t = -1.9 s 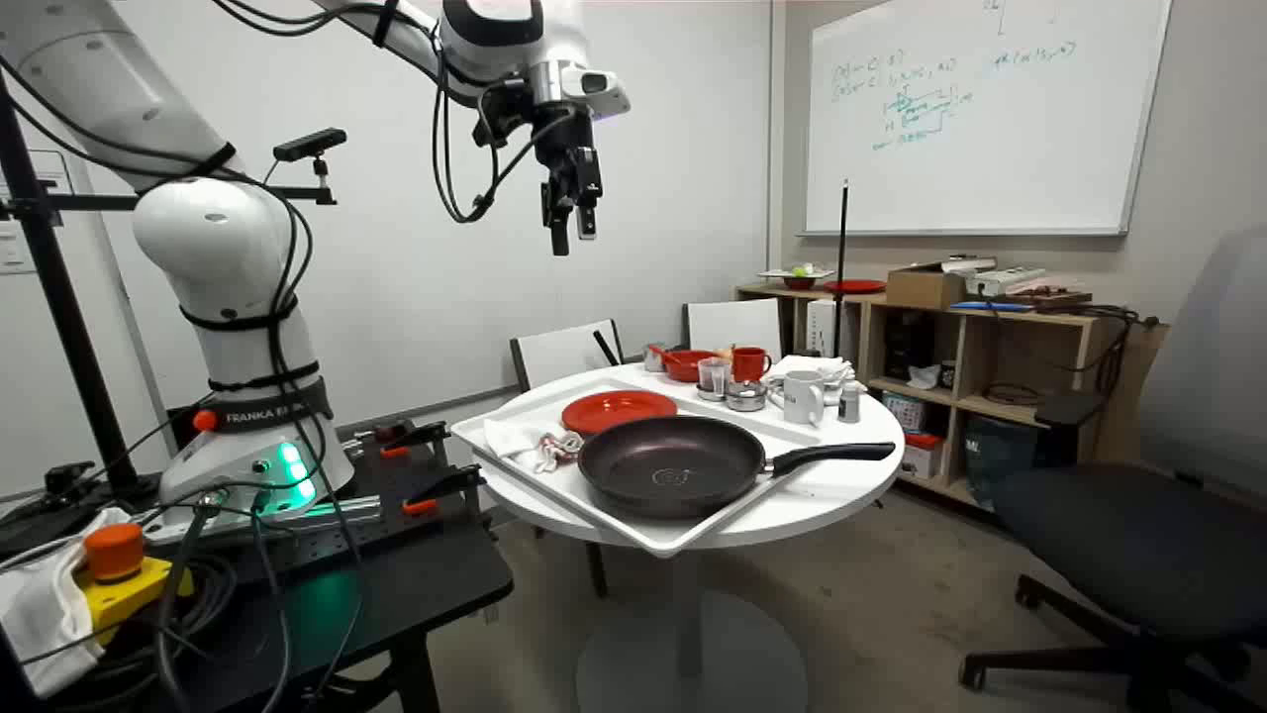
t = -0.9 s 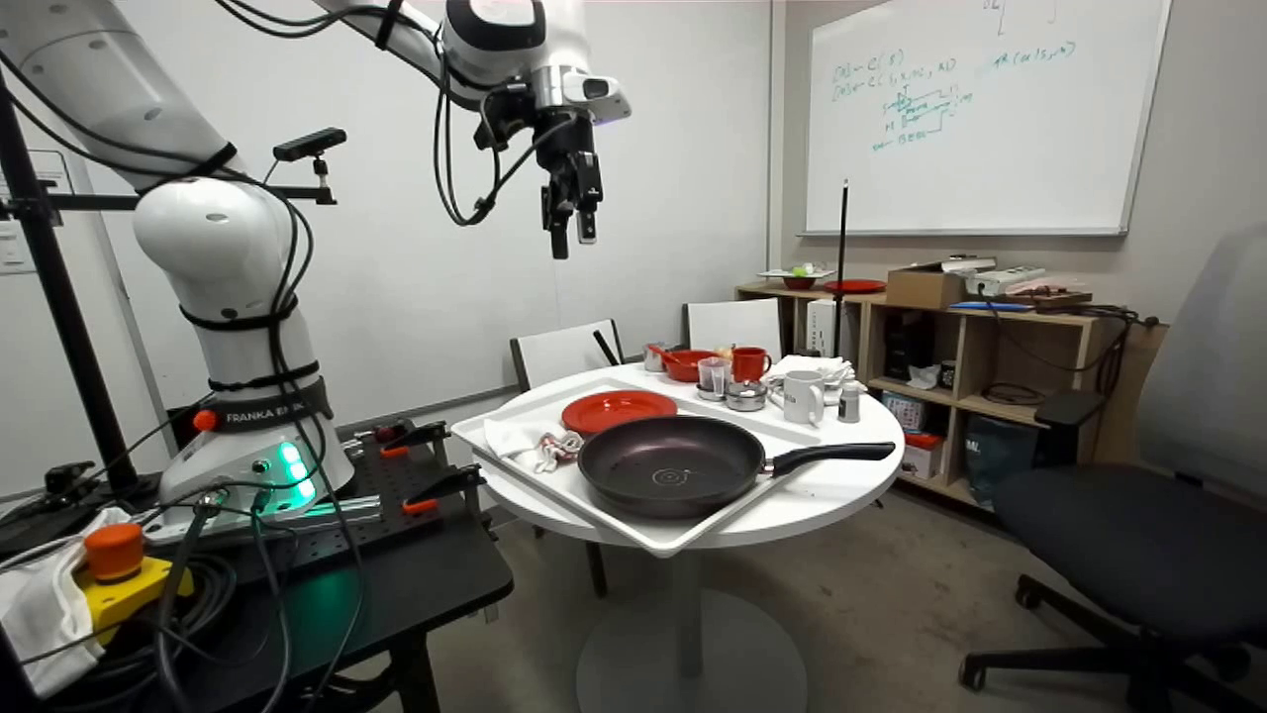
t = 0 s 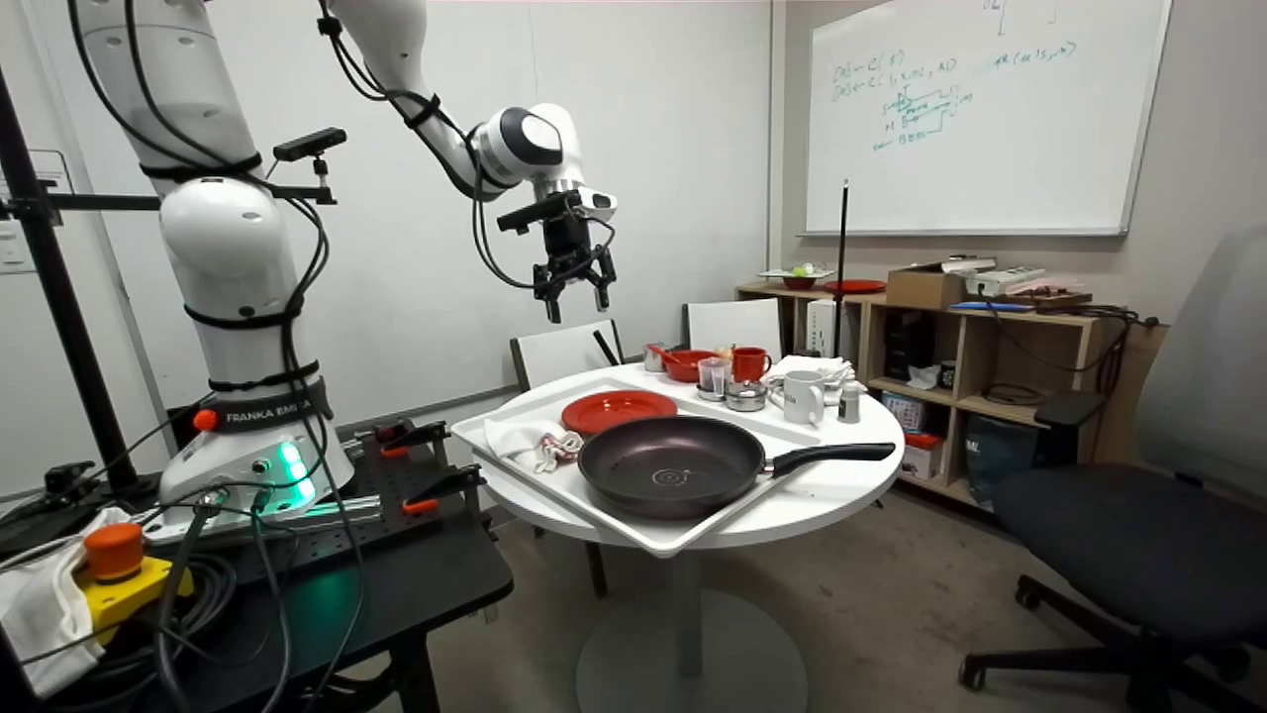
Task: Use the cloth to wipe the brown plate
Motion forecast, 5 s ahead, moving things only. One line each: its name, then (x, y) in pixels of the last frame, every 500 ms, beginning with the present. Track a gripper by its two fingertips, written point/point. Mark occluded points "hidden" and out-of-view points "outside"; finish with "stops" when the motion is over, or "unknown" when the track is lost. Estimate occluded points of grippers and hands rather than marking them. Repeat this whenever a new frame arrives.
gripper: (603, 311)/(561, 323) (597, 342)/(551, 350) (572, 371)/(526, 373) (553, 398)/(508, 393) (554, 428)/(510, 421) (558, 441)/(515, 437) (567, 437)/(526, 436) stops

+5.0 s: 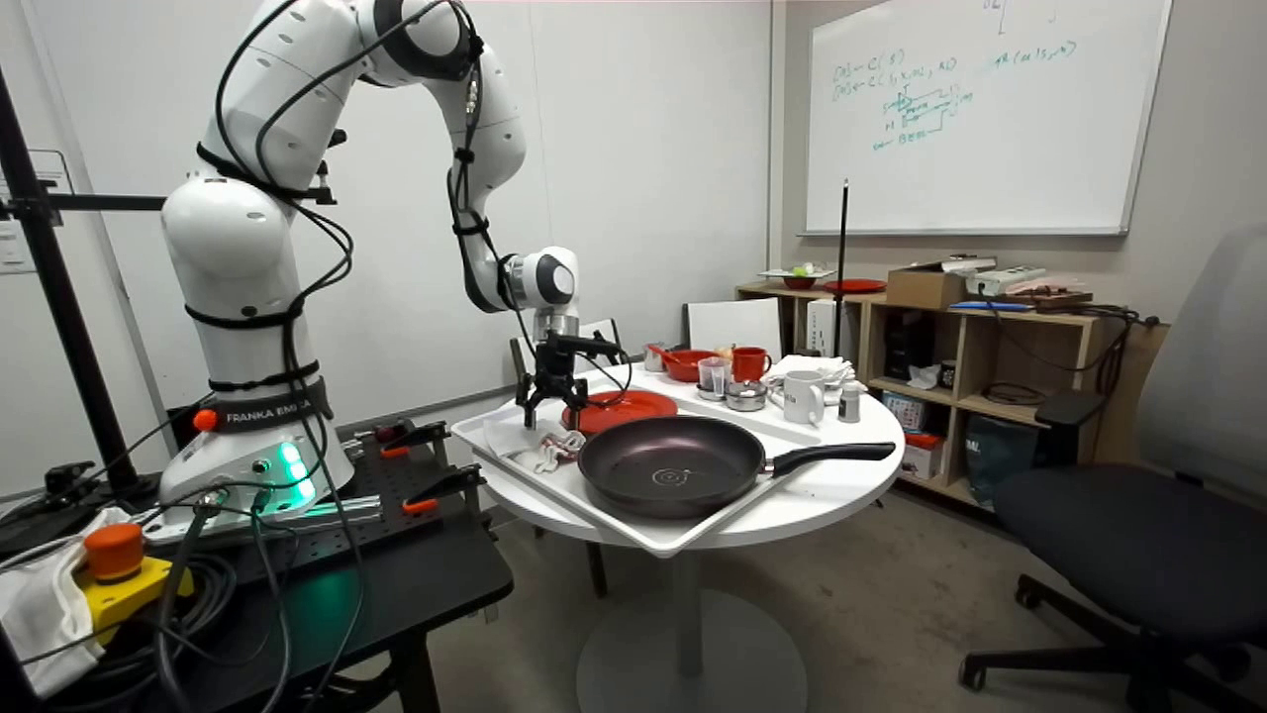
white cloth with red stripes: (533, 444) (533, 444) (533, 444) (531, 444) (523, 440) (516, 425) (516, 420) (519, 422) (517, 422) (509, 396) (543, 359)
gripper: (573, 431)/(535, 431) (570, 439)/(535, 443) (557, 447)/(525, 457) (551, 455)/(536, 463) (542, 457)/(542, 457) (533, 432)/(533, 432) (535, 419)/(533, 421) (540, 414)/(531, 422) (536, 416)/(532, 419) (525, 385)/(522, 388) (550, 356)/(547, 359)

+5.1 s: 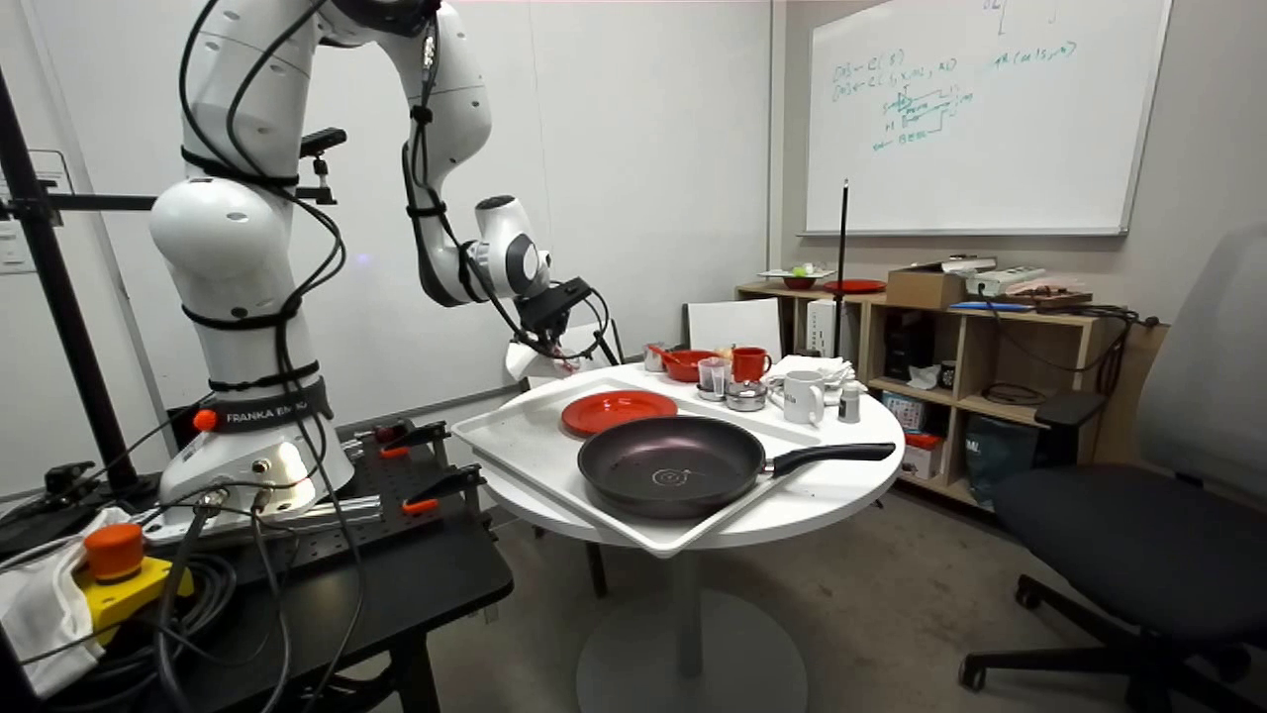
white cloth with red stripes: (548, 355) (572, 364) (596, 373) (618, 382) (623, 384) (628, 386) (642, 389) (647, 398) (645, 400) (640, 400) (633, 399)
gripper: (556, 353)/(552, 356) (597, 340)/(592, 342) (617, 369)/(612, 371) (619, 378)/(614, 379) (619, 381)/(614, 382) (629, 382)/(624, 383) (646, 387)/(641, 388) (654, 404)/(650, 405) (652, 411)/(647, 412) (646, 409)/(641, 410) (639, 409)/(634, 409)

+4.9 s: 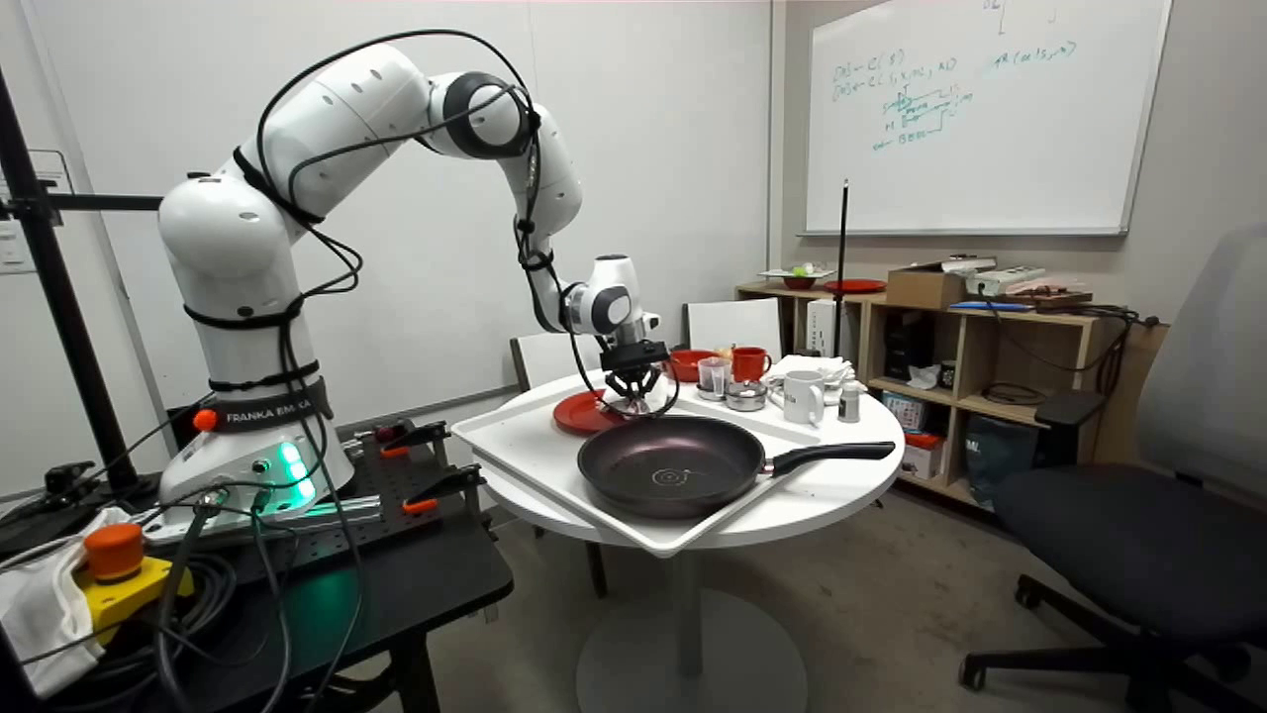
white cloth with red stripes: (636, 398) (624, 400) (611, 400) (603, 402) (590, 403) (572, 407) (548, 414) (536, 418) (557, 423) (569, 425) (579, 426)
reddish-brown plate: (610, 410) (599, 412) (587, 412) (580, 415) (577, 416) (571, 417) (557, 423) (548, 428) (566, 433) stops
gripper: (641, 409)/(637, 409) (629, 409)/(624, 410) (615, 408)/(610, 409) (607, 409)/(602, 410) (595, 411)/(590, 412) (574, 414)/(570, 415) (549, 421)/(544, 421) (536, 426)/(531, 426) (560, 429)/(555, 430) (598, 416)/(593, 417) (591, 431)/(586, 432)

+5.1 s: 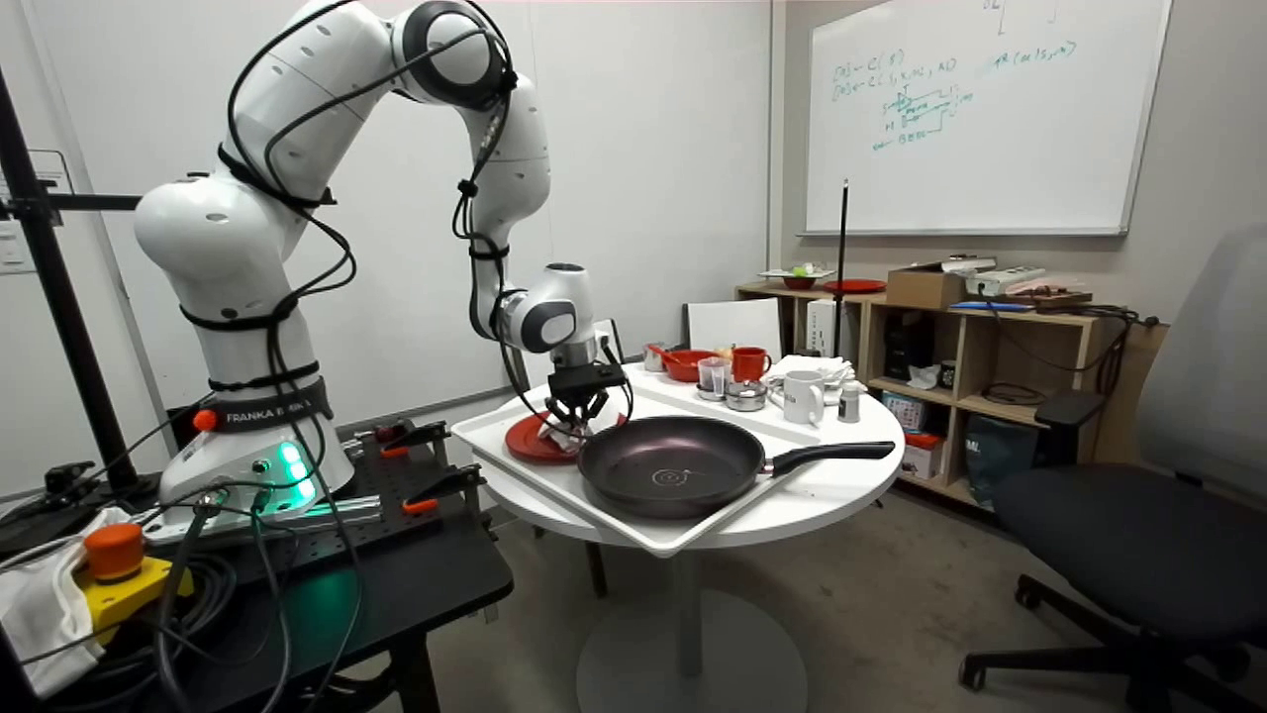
white cloth with red stripes: (574, 426) (553, 430) (538, 430) (521, 430) (532, 428) (566, 417) (596, 391) (618, 370) (629, 369) (645, 373) (664, 381)
gripper: (583, 435)/(578, 436) (560, 438)/(555, 438) (543, 440)/(537, 441) (521, 443)/(516, 444) (536, 437)/(531, 438) (576, 417)/(572, 418) (601, 394)/(597, 396) (632, 360)/(628, 362) (645, 365)/(641, 367) (654, 368)/(649, 370) (668, 371)/(663, 372)

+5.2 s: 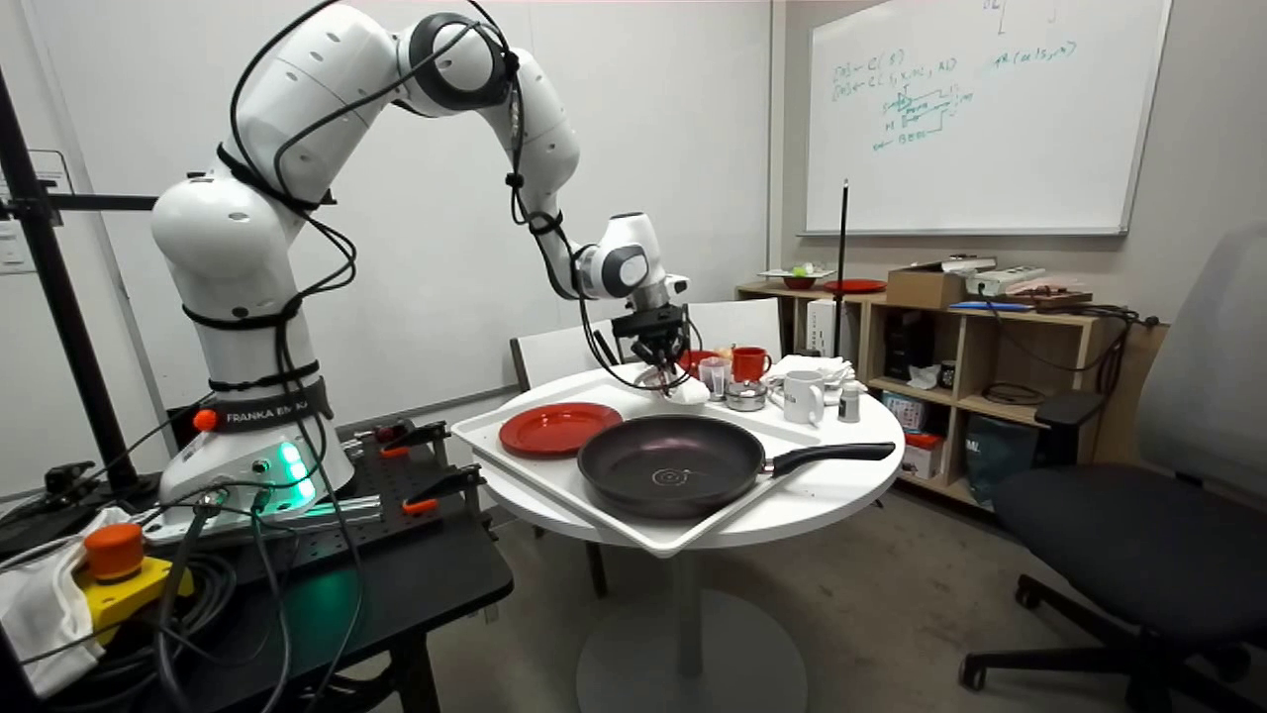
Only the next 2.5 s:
gripper: (672, 379)/(667, 379) (674, 403)/(670, 403) (673, 416)/(669, 416) (679, 413)/(656, 412) (674, 388)/(636, 389) (661, 360)/(623, 363)

